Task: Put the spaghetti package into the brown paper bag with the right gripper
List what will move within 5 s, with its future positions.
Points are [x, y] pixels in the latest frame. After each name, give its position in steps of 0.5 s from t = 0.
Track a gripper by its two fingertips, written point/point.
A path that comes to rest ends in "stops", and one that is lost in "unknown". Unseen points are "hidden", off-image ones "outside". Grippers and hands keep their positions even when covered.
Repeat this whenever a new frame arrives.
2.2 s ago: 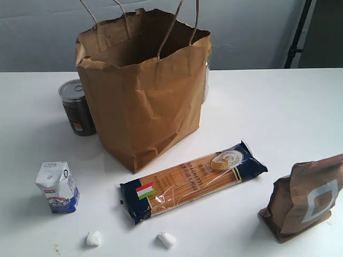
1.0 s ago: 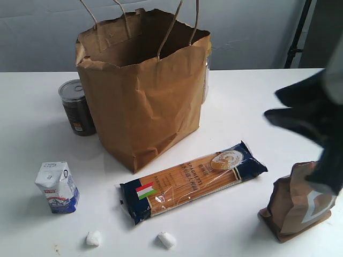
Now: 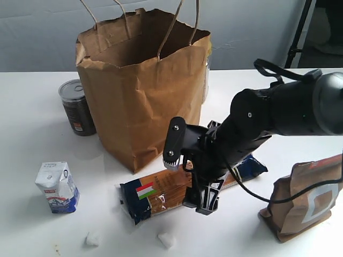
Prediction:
spaghetti package: [192, 182] [190, 176] [192, 175] [195, 182] [193, 176] [186, 163] [135, 68] [108, 6] [138, 4] [152, 18] [153, 30]
brown pouch with orange label: [304, 198] [304, 198] [304, 198] [306, 201] [311, 202] [317, 200] stops
robot's right gripper: [188, 204]/[194, 161] [187, 200]/[191, 159] [188, 212]/[191, 170] [195, 211]/[197, 189] [195, 209]/[198, 192] [180, 168]/[184, 157] [110, 80]/[119, 67] outside outside [144, 14]/[153, 6] [142, 17]/[151, 9]

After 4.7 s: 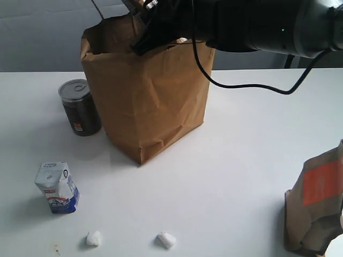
spaghetti package: [155, 24] [151, 33] [124, 99] stops
brown paper bag with handles: [147, 83] [147, 86] [147, 96] stops
robot's right gripper: [146, 19]/[154, 12] [128, 14]/[140, 4] [149, 57]/[169, 39] outside outside outside outside outside outside outside outside

